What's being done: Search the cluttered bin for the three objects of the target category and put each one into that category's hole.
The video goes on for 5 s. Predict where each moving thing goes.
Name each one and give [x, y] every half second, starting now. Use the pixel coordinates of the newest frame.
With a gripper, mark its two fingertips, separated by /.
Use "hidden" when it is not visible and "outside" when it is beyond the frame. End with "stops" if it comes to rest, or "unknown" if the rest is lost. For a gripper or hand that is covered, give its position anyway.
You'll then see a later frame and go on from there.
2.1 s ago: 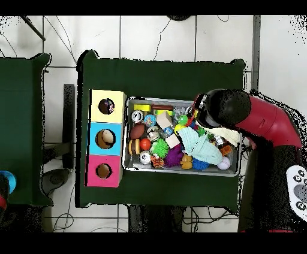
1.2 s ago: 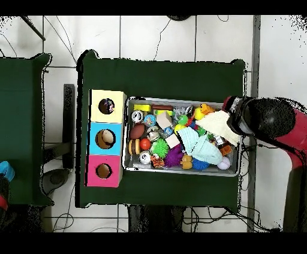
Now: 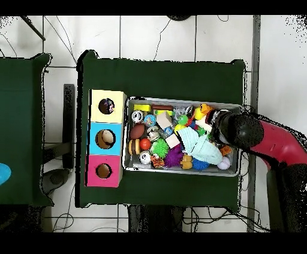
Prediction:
light blue cloth: [199, 146] [199, 146] [199, 146] [199, 146] [199, 146] [199, 146] [199, 146] [199, 146] [199, 145] [197, 143] [194, 141]
gripper: [216, 117]/[216, 117] [207, 122]/[207, 122] [198, 127]/[198, 127] [199, 126]/[199, 126] [216, 119]/[216, 119] [221, 128]/[221, 128] [219, 144]/[219, 144] [212, 149]/[212, 149] [212, 143]/[212, 143] [211, 140]/[211, 140] [208, 137]/[208, 137]

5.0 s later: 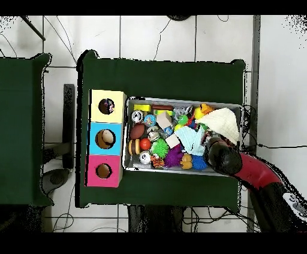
light blue cloth: [194, 141] [189, 141] [183, 142] [182, 142] [182, 143] [181, 143] [182, 143] [183, 143] [184, 142] stops
multicoloured patterned cloth: [210, 137] [202, 134] [191, 133] [189, 133] [189, 133] [189, 133] [189, 133] [191, 132] [195, 132] [199, 132] [200, 131]
yellow ball: [180, 129] [179, 129] [174, 130] stops
gripper: [208, 137]/[208, 137] [202, 134]/[202, 134] [188, 136]/[188, 136] [186, 136]/[186, 136] [185, 136]/[185, 136] [186, 136]/[186, 136] [188, 137]/[190, 137] [190, 135]/[191, 136] [193, 135]/[195, 136] [200, 137]/[208, 141] [207, 135]/[215, 140]

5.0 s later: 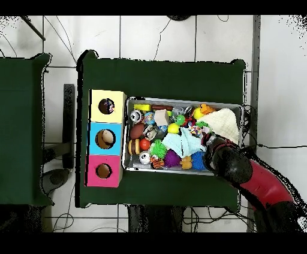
light blue cloth: [187, 142] [186, 142] [185, 142] [185, 142] [186, 141] [186, 140] [186, 140] [185, 140] [185, 140] [186, 139] [190, 136]
multicoloured patterned cloth: [200, 131] [200, 131] [197, 131] [197, 130] [200, 128] [201, 125] [201, 125] [198, 124] [197, 124] [200, 123] [210, 121]
gripper: [207, 135]/[215, 140] [200, 135]/[207, 140] [191, 135]/[198, 139] [189, 131]/[196, 136] [192, 126]/[200, 131] [196, 122]/[204, 127] [194, 122]/[201, 126] [189, 122]/[196, 126] [192, 124]/[192, 124] [195, 123]/[195, 123] [208, 122]/[208, 122]

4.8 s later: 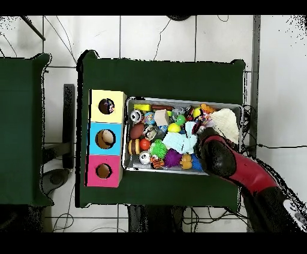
light blue cloth: [188, 138] [193, 135] [192, 136] [180, 143] [175, 146] stops
multicoloured patterned cloth: [205, 122] [218, 120] [214, 124] [180, 138] [169, 145] [174, 140] [177, 139] stops
gripper: [202, 122]/[202, 122] [218, 122]/[218, 122] [211, 126]/[211, 126] [179, 139]/[179, 139] [168, 150]/[168, 150] [165, 150]/[173, 154] [170, 150]/[178, 155] [182, 145]/[189, 151] [186, 140]/[193, 145] [182, 140]/[189, 145] [182, 140]/[189, 145]

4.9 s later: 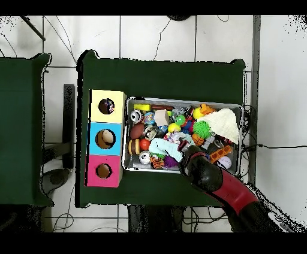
multicoloured patterned cloth: [176, 138] [175, 138] [174, 137] [174, 137] [174, 137] [173, 136] [172, 135] stops
gripper: [182, 140]/[189, 145] [182, 139]/[189, 144] [179, 135]/[186, 140] [179, 134]/[186, 139] [176, 135]/[184, 140] [175, 136]/[182, 141] [179, 139]/[179, 139] [177, 139]/[177, 139] [173, 136]/[181, 141] [172, 137]/[180, 141] [168, 140]/[175, 144]

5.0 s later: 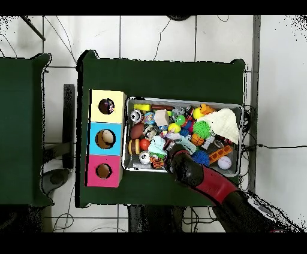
light blue cloth: [170, 145] [170, 144] [170, 144] [174, 139] [177, 137] [177, 138] [174, 146] [173, 147] stops
multicoloured patterned cloth: [170, 134] [171, 134] [171, 134] [181, 129] [186, 127] [186, 128] [183, 129] [181, 129] [183, 125] [184, 123] [184, 123]
gripper: [168, 140]/[175, 144] [171, 141]/[172, 141] [172, 140]/[172, 140] [182, 135]/[182, 135] [186, 133]/[186, 133] [187, 134]/[189, 135] [184, 133]/[191, 137] [181, 133]/[189, 138] [183, 131]/[190, 136] [183, 126]/[190, 131] [183, 124]/[190, 129]

